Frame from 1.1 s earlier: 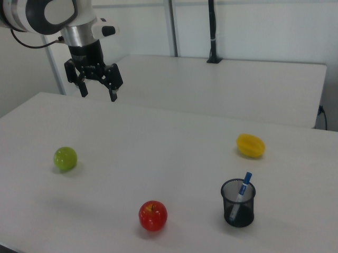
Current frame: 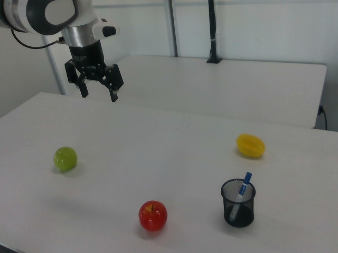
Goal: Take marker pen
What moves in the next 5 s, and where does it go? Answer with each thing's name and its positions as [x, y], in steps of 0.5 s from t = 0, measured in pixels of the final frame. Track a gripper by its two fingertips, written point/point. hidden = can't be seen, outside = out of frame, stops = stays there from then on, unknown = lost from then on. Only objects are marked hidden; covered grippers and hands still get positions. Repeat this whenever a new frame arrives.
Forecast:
blue and white marker pen: [240, 197] [240, 197] [240, 197] [240, 197] [240, 197] [240, 197] [240, 197] [243, 199] [245, 196] [243, 175] [227, 157]
black mesh pen holder: [238, 203] [238, 203] [238, 203] [238, 203] [238, 203] [238, 203] [238, 203] [244, 206] [249, 208] [246, 208] [245, 207]
gripper: [115, 100]/[88, 96] [127, 98]/[101, 95] [165, 99]/[140, 95] [210, 113]/[185, 108] [239, 133]/[215, 127] [251, 151]/[233, 146] [257, 166]/[240, 161] [261, 179]/[246, 174] [256, 179]/[252, 178] [256, 168]/[252, 166] [247, 127]/[242, 126]

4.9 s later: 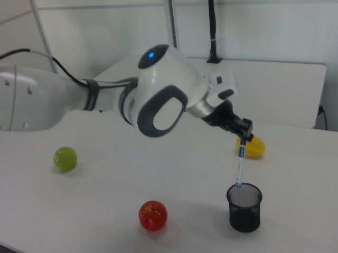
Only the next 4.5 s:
blue and white marker pen: [241, 161] [188, 145] [137, 140] [107, 148] [100, 161] [95, 171] [97, 174] stops
gripper: [252, 139]/[247, 138] [206, 115]/[201, 114] [148, 120]/[144, 119] [113, 133]/[109, 132] [102, 152]/[98, 151] [108, 158]/[104, 157] [115, 158]/[100, 154] [116, 136]/[95, 131] [107, 117]/[85, 112] [107, 109]/[84, 102]

